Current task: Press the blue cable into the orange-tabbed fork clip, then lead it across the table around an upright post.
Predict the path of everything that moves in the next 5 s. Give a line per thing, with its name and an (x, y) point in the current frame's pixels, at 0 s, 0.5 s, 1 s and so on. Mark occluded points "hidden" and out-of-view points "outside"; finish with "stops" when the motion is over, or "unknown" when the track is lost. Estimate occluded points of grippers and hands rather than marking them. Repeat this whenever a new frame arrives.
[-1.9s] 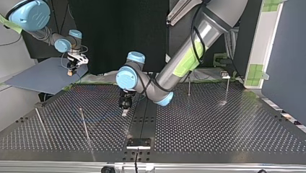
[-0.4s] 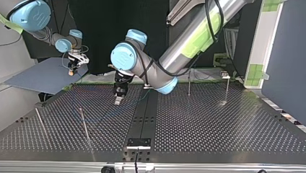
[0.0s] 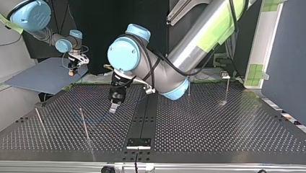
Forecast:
robot's left gripper: (113, 107) (104, 105) (88, 104) (93, 101) (97, 105) (97, 105) (104, 107) (124, 123) (140, 132) (143, 129) (145, 119)

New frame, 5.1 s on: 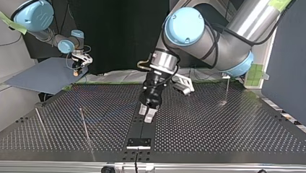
robot's left gripper: (146, 117) (148, 108) (151, 98) (154, 89) (162, 78) (168, 66) (172, 56) (173, 53) stops

